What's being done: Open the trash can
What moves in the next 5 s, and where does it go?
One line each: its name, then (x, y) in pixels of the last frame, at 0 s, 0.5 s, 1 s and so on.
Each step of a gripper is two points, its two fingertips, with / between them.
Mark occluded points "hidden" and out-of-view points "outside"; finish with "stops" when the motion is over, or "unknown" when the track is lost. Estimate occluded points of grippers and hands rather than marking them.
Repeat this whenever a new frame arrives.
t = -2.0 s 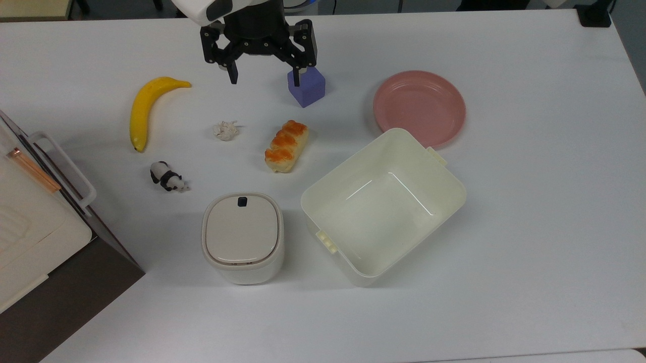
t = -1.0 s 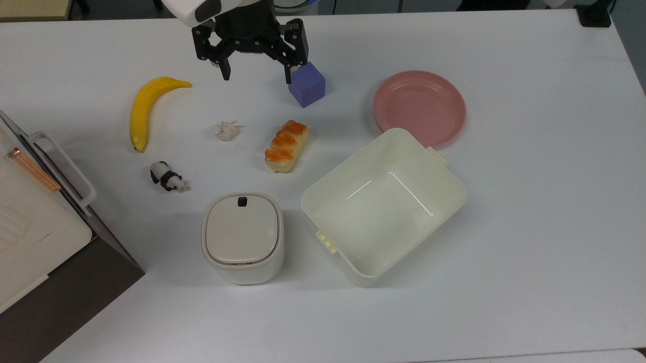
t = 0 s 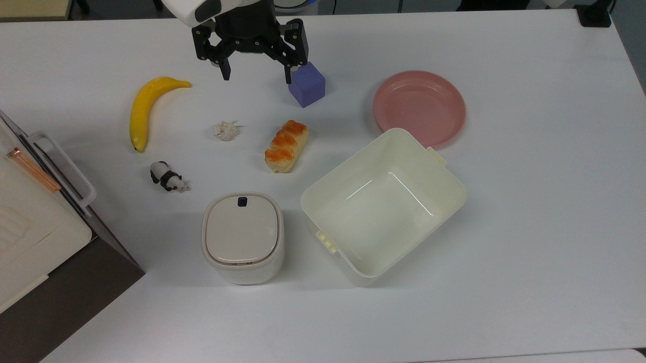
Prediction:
gripper: (230, 78)/(287, 81) (230, 78)/(287, 81) (230, 78)/(287, 81) (225, 78)/(282, 82) (234, 76)/(287, 77) (260, 94)/(267, 94) (261, 161)/(262, 161) (254, 197)/(255, 197) (239, 198)/(239, 198) (237, 202)/(237, 202) (235, 203)/(236, 203)

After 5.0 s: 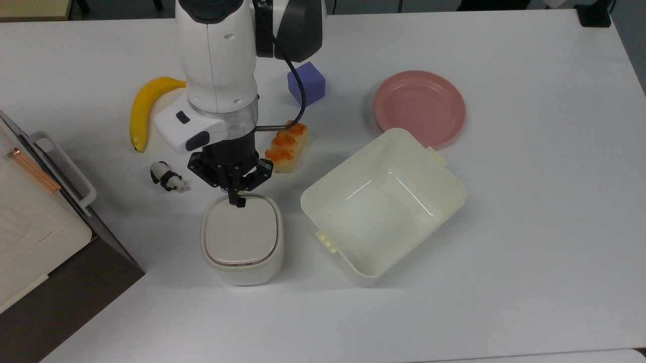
gripper: (235, 203)/(236, 203) (235, 203)/(236, 203) (234, 205)/(234, 206) (233, 204)/(234, 204) (235, 207)/(235, 207) (236, 208)/(237, 208) (236, 207)/(236, 207) (228, 197)/(228, 197) (243, 84)/(243, 84) (259, 71)/(261, 71) (254, 77)/(272, 77)

